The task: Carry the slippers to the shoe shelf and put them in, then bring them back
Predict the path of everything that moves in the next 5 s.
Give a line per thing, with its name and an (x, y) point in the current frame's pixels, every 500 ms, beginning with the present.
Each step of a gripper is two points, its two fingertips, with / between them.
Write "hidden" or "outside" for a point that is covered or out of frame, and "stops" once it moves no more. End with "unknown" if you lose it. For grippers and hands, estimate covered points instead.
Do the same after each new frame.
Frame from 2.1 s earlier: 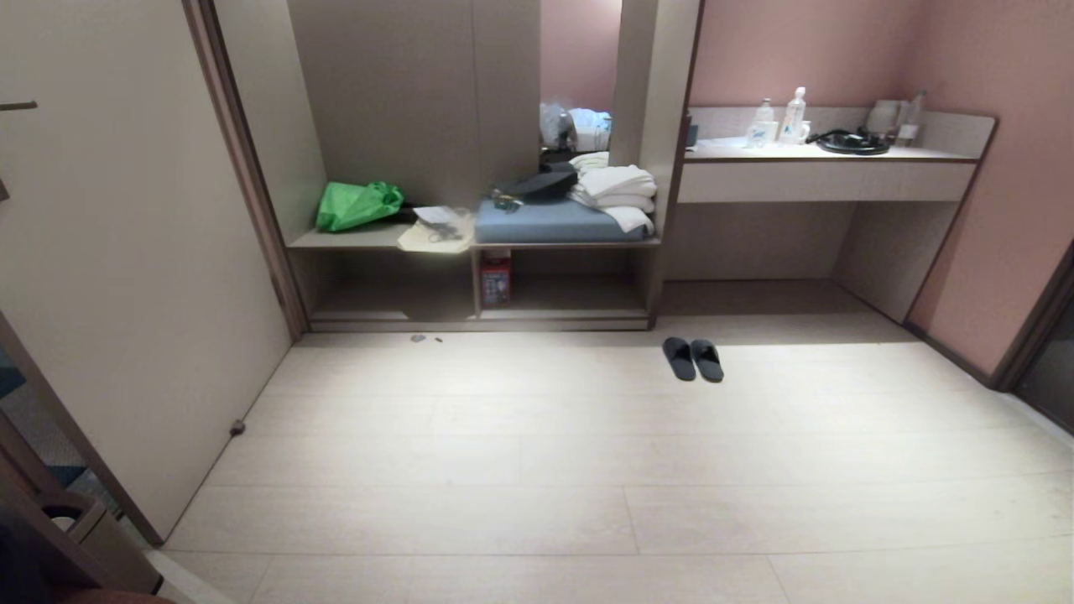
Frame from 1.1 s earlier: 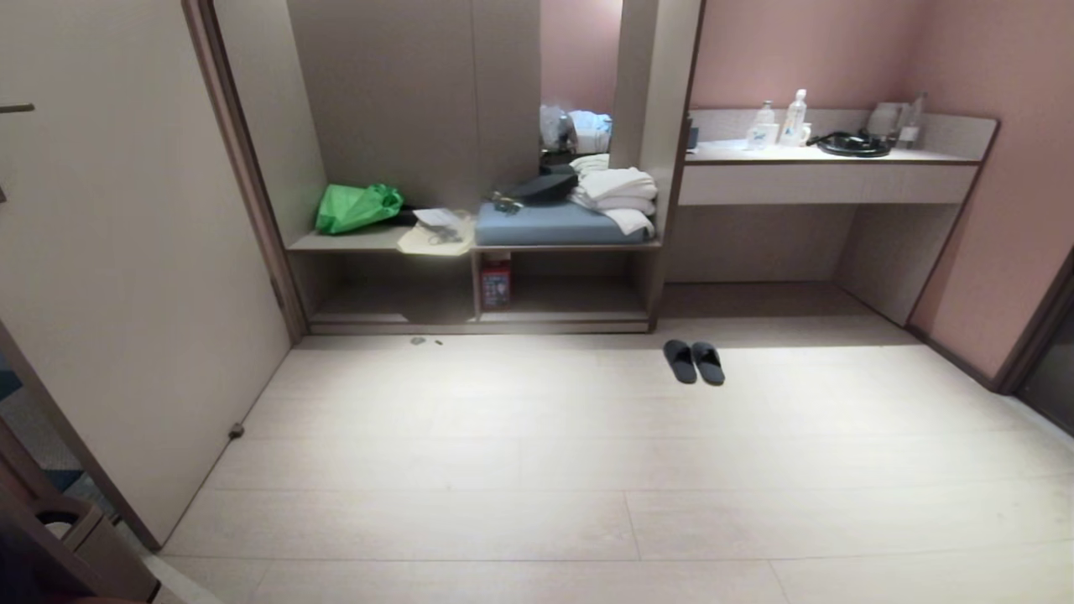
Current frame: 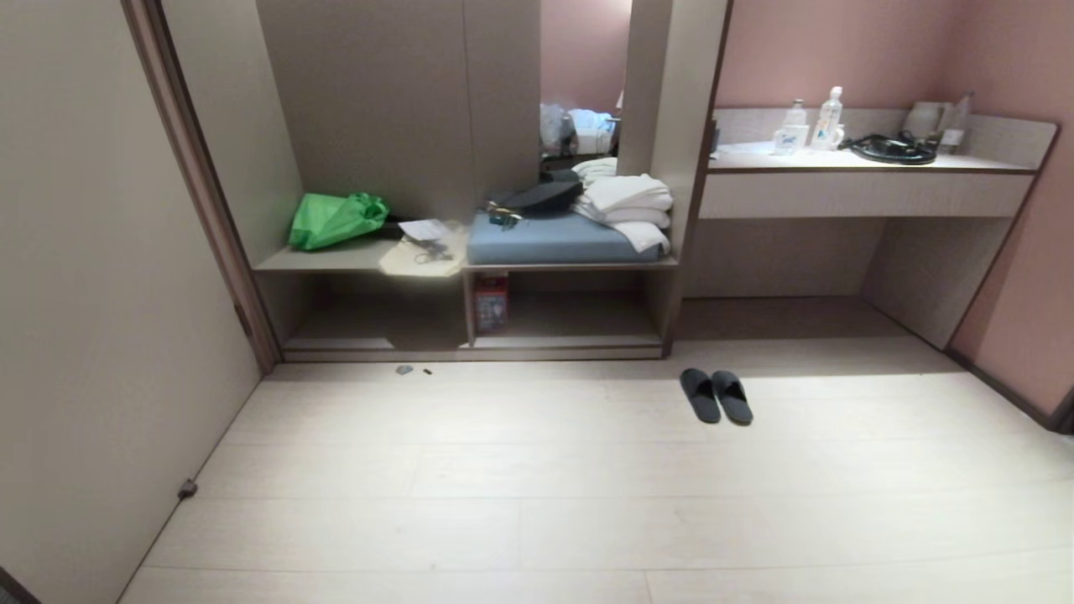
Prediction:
dark gray slipper: (700, 394) (711, 415) (722, 436) (737, 462) (754, 491) (771, 520) (770, 527) (751, 529) (715, 531) (677, 534) (645, 534)
dark gray slipper: (732, 398) (746, 419) (760, 440) (777, 465) (795, 494) (814, 523) (816, 531) (796, 532) (760, 536) (724, 539) (691, 539)

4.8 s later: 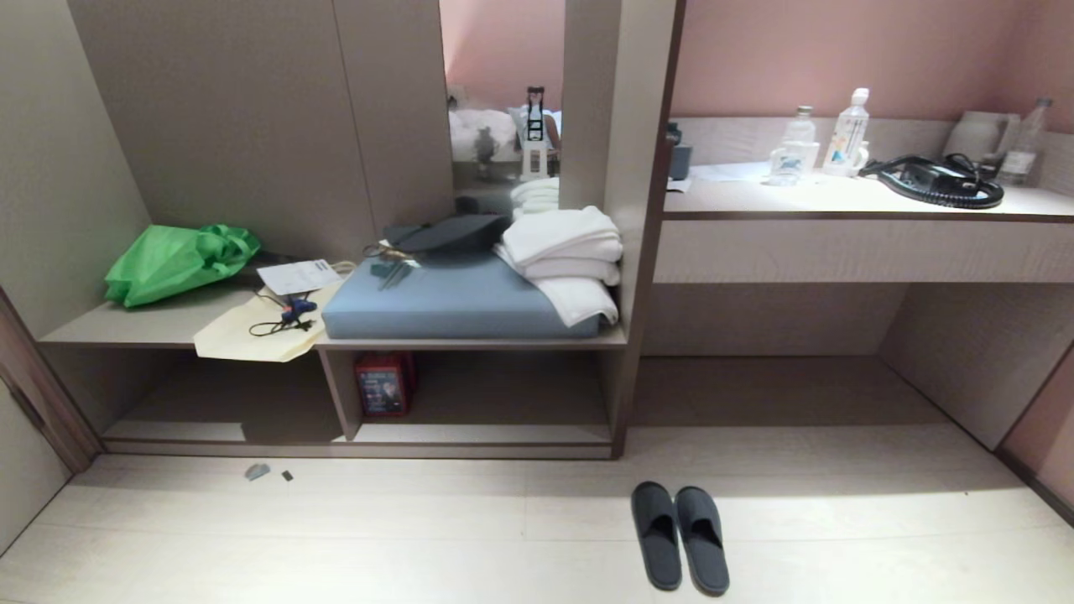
dark gray slipper: (656, 534) (631, 534) (631, 518) (632, 492) (635, 465) (638, 439) (641, 413) (647, 389) (654, 363) (663, 337) (674, 311)
dark gray slipper: (701, 539) (676, 539) (676, 525) (679, 497) (681, 470) (684, 445) (690, 419) (697, 396) (706, 370) (719, 344) (734, 319)

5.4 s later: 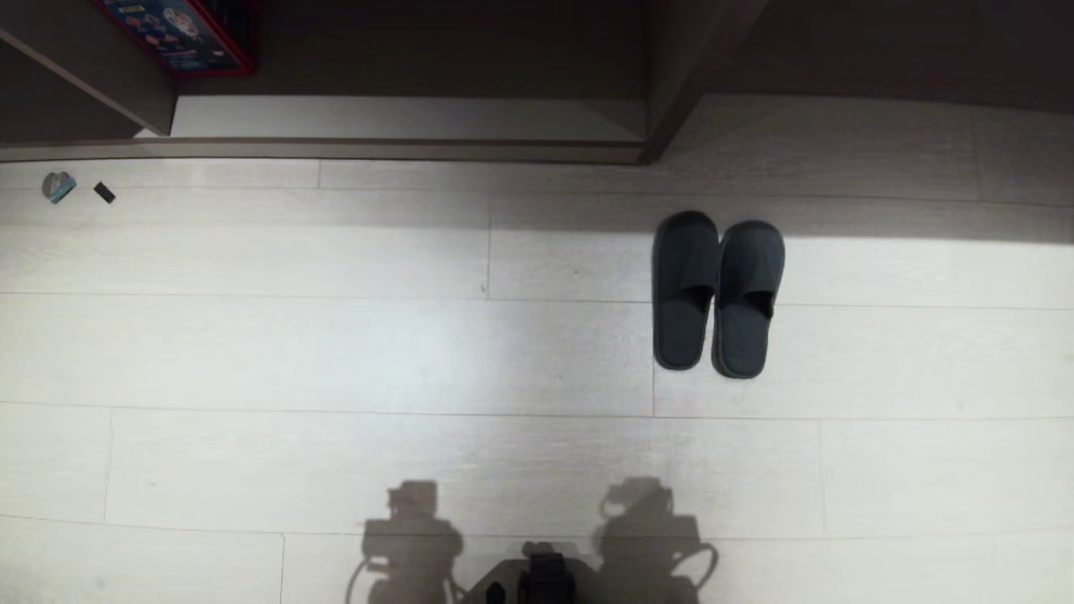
dark gray slipper: (683, 290) (702, 260) (724, 228) (745, 201) stops
dark gray slipper: (747, 299) (772, 270) (802, 240) (831, 214) stops
robot's right gripper: outside outside outside outside outside outside (917, 277)/(920, 277) (814, 274)/(851, 270) (793, 245)/(861, 242) (768, 218)/(843, 214) (761, 207)/(840, 202)

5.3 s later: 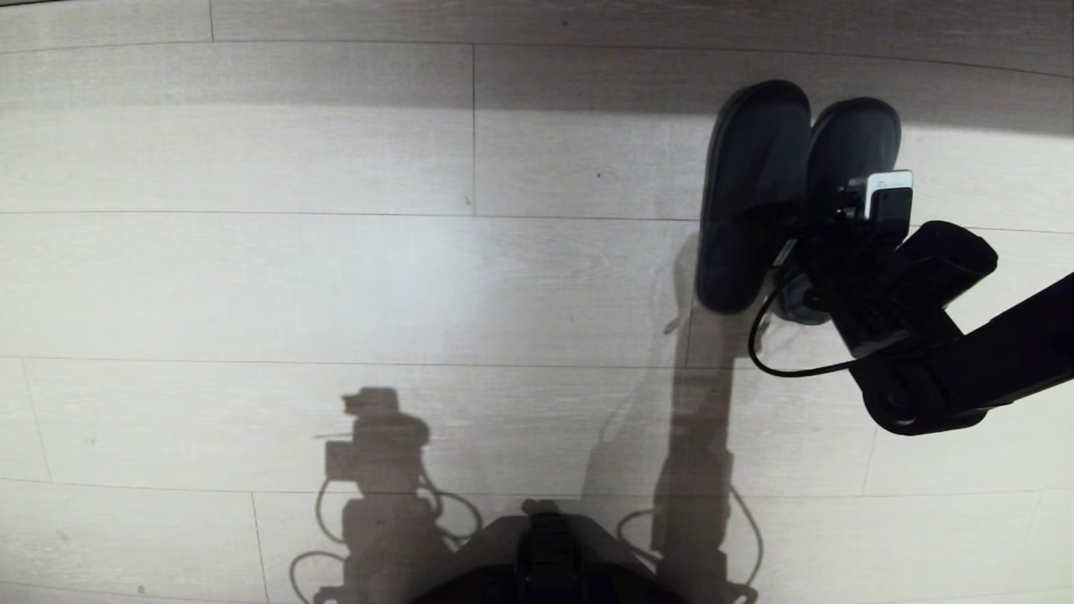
dark gray slipper: (750, 196) (757, 192) (764, 188) (813, 196) (948, 230) (1039, 291) (1043, 402) (1048, 513) (1051, 566) stops
dark gray slipper: (837, 210) (843, 201) (849, 192) (852, 186) hidden hidden hidden hidden hidden hidden hidden
robot's right gripper: (758, 199)/(839, 193) (763, 190)/(822, 186) (786, 183)/(789, 183) (826, 160)/(830, 160) (942, 166)/(946, 166) outside outside outside outside stops

